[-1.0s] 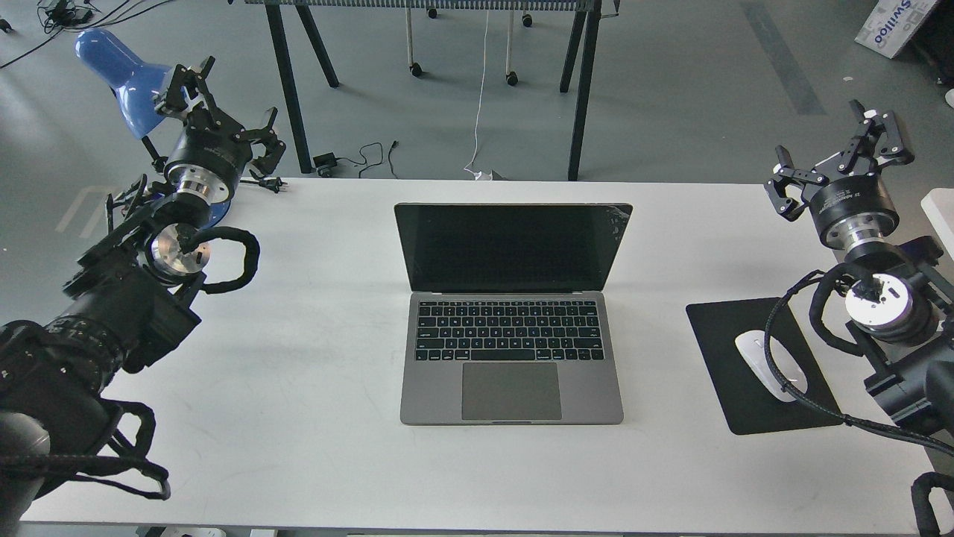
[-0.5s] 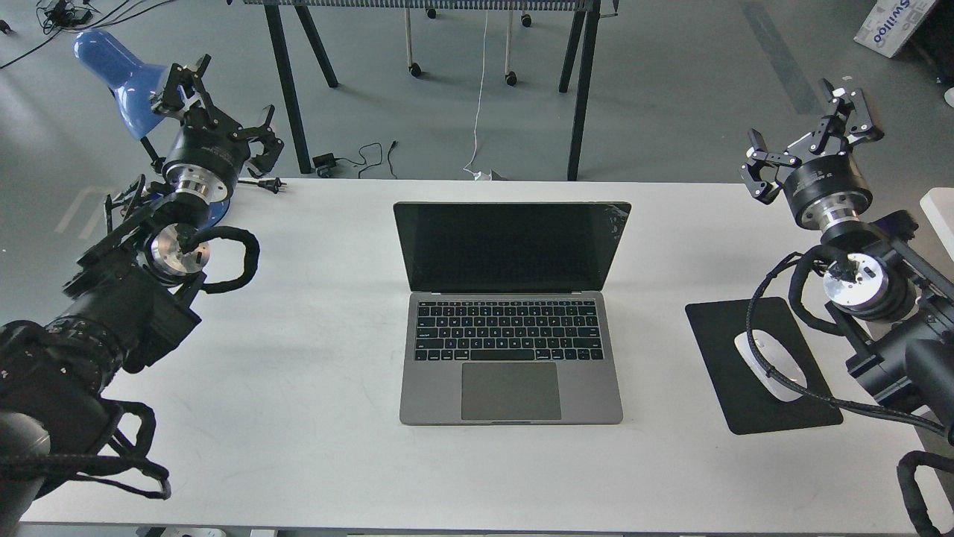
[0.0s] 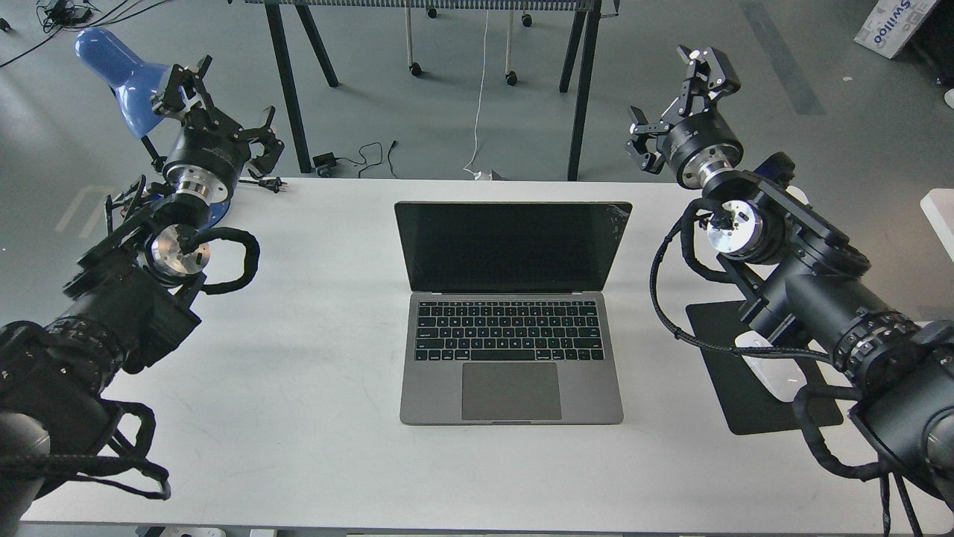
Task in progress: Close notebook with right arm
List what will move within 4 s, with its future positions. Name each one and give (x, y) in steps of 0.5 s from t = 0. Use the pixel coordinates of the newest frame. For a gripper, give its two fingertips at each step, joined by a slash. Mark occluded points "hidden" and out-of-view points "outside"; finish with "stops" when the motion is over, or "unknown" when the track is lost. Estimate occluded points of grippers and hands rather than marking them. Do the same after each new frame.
gray laptop: (511, 313) (511, 321) (511, 330) (511, 341) (511, 352) stops
robot's right gripper: (688, 48)/(641, 104) (593, 99)/(557, 155) (615, 117)/(578, 174) (619, 166)/(587, 223) (596, 222)/(572, 277) (572, 265)/(557, 318) (563, 282)/(551, 335) (595, 201)/(568, 255) (749, 89)/(687, 134)

